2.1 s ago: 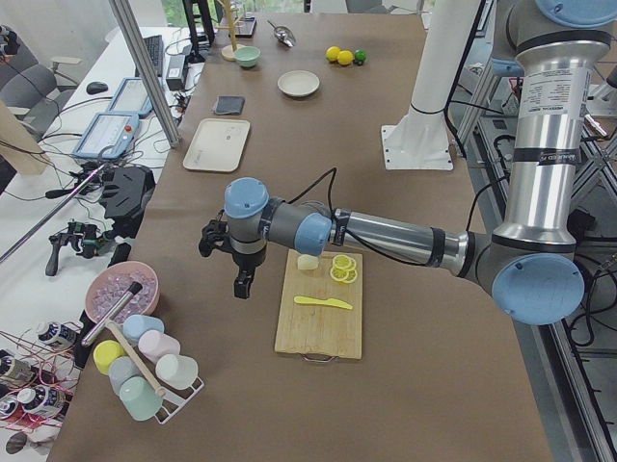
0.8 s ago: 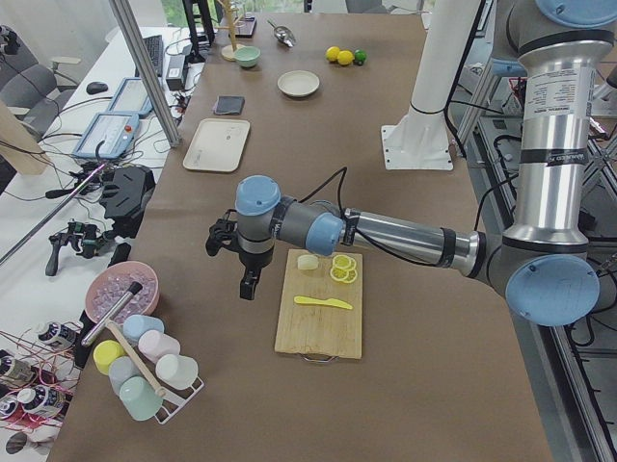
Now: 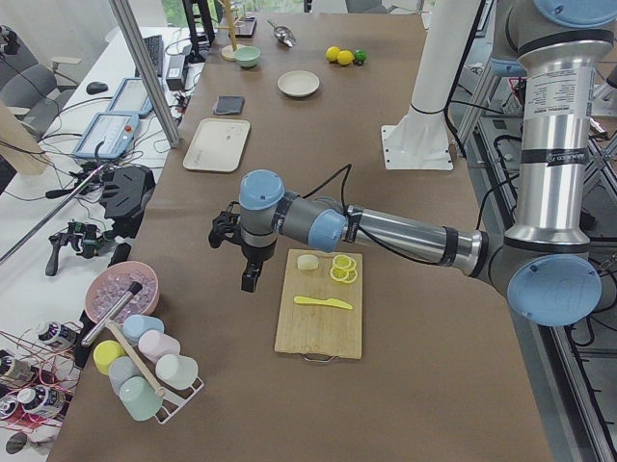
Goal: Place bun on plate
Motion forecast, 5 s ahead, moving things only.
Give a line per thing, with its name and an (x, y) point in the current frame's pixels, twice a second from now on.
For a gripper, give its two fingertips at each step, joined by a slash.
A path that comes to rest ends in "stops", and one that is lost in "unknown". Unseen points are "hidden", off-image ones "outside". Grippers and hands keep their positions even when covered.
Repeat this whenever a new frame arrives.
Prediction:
robot's left gripper: (251, 290)/(262, 261) (249, 283)/(261, 255) (250, 281)/(262, 252) (254, 285)/(264, 256) (258, 287)/(267, 257) (259, 283)/(266, 253) (260, 278)/(267, 249) stops
robot's right gripper: (309, 11)/(309, 4) (309, 12)/(309, 4) (309, 12)/(309, 4) (311, 13)/(310, 7) (311, 17)/(311, 13) (312, 34)/(311, 30) (303, 54)/(302, 49) (299, 67)/(297, 62) (294, 74)/(294, 70) (293, 77)/(293, 76) (292, 76)/(292, 76)

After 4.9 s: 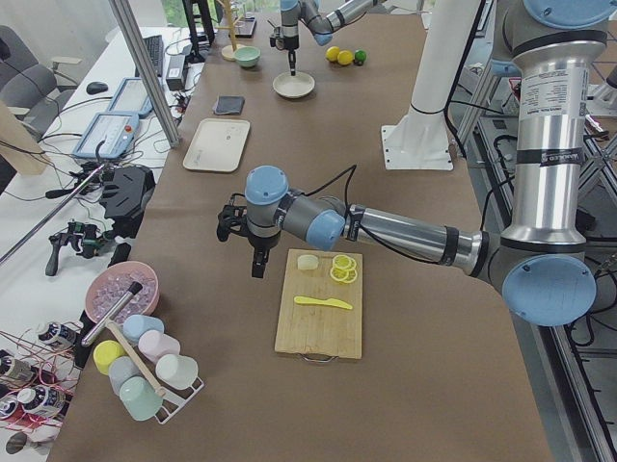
round cream plate: (293, 85) (288, 91) (294, 108) (302, 127) (307, 140) stops
small pale bun: (308, 262) (308, 262) (308, 262) (308, 262) (308, 262) (308, 262) (307, 263) (307, 263) (300, 231) (291, 186) (291, 159)
robot's left gripper: (259, 274)/(266, 245) (259, 274)/(266, 245) (258, 272)/(265, 243) (272, 256)/(273, 230) (292, 265)/(291, 241) (308, 270)/(305, 247) (312, 279)/(310, 257) (311, 273)/(310, 265) (306, 252)/(306, 250) (289, 200)/(289, 198) (296, 155)/(296, 153)
robot's right gripper: (293, 77)/(293, 76) (289, 80)/(289, 80) (295, 106)/(295, 106) (305, 123)/(305, 123) (307, 127)/(307, 127) (306, 128)/(307, 125) (304, 126)/(307, 120) (301, 123)/(305, 117) (294, 108)/(299, 103) (290, 84)/(295, 80) (293, 64)/(295, 60)

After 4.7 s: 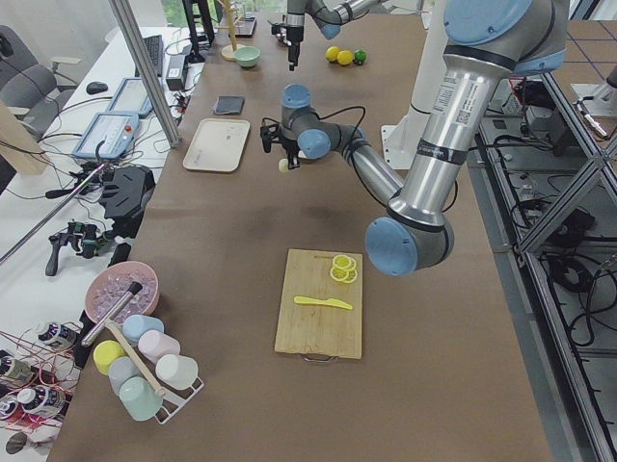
small pale bun: (287, 165) (295, 153) (302, 142) (306, 138) (308, 141) stops
robot's left gripper: (290, 175)/(290, 173) (299, 147)/(299, 145) (306, 142)/(306, 140) (311, 144)/(311, 142) (313, 147)/(312, 144) (314, 149)/(312, 139) (308, 144)/(306, 133) (280, 160)/(283, 147) (246, 214)/(259, 194) (231, 281)/(247, 254) (240, 333)/(256, 301)
robot's right gripper: (291, 74)/(294, 70) (295, 59)/(297, 55) (295, 55)/(297, 50) (295, 54)/(297, 50) (296, 54)/(297, 49) (295, 54)/(297, 50) (295, 55)/(297, 50) (295, 53)/(296, 48) (294, 35)/(293, 28) (296, 21)/(294, 14) (298, 21)/(296, 14)

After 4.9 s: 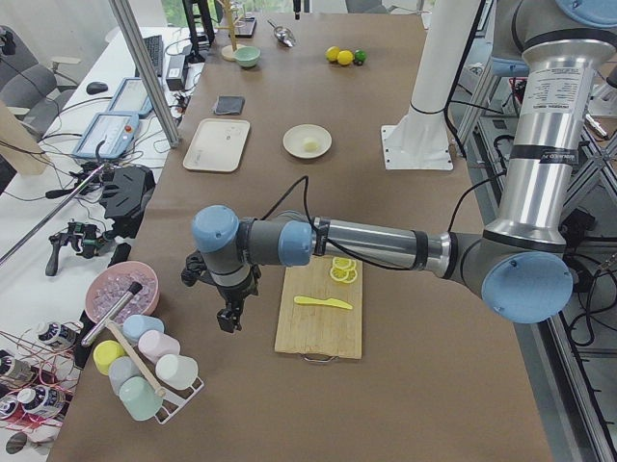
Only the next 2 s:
robot's left gripper: (238, 328)/(254, 296) (246, 332)/(258, 299) (263, 323)/(274, 291) (280, 331)/(291, 299) (283, 331)/(293, 298)
robot's right gripper: (297, 21)/(296, 13) (301, 22)/(300, 15) (306, 22)/(305, 15) (308, 21)/(307, 14) (311, 21)/(309, 13)

